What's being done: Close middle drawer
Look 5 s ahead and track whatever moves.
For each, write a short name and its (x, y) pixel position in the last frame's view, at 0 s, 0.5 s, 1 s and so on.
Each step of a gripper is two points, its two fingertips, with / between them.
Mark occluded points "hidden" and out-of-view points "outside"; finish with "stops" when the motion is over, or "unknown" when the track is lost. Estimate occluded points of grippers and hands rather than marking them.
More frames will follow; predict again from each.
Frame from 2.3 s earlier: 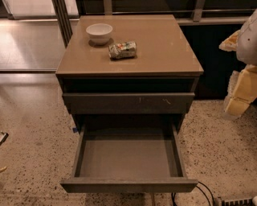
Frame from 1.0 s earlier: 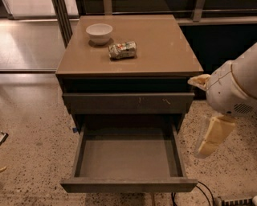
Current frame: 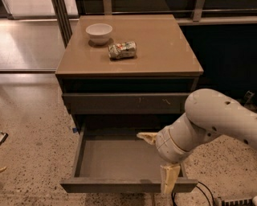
gray drawer: (129, 156) (129, 156) (129, 156) (129, 156) (129, 156) (129, 156) (129, 156) (129, 156) (129, 156) (129, 155) (129, 151)
robot gripper: (137, 135)/(165, 194) (135, 141)/(163, 198) (133, 147)/(162, 202) (133, 157)/(157, 203) (136, 177)/(148, 200) (140, 192)/(143, 198) (143, 198)/(145, 201) (145, 198)/(147, 201) (145, 197)/(147, 200) (144, 192)/(147, 199) (142, 181)/(148, 202)

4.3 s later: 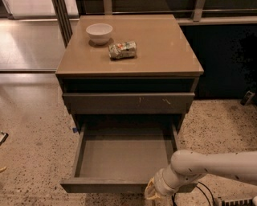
gray drawer: (129, 156) (129, 152) (129, 148) (128, 146) (128, 145) (128, 143) (129, 141) (129, 138) (129, 136) (129, 133) (129, 130)
robot gripper: (145, 196)/(147, 199) (143, 185)/(147, 201) (141, 174)/(148, 203) (138, 167)/(145, 196) (138, 170)/(139, 173) (138, 167)/(139, 169) (139, 163)/(140, 166) (140, 160)/(141, 162) (139, 157)/(141, 159) (139, 149)/(142, 168) (141, 142)/(143, 170)

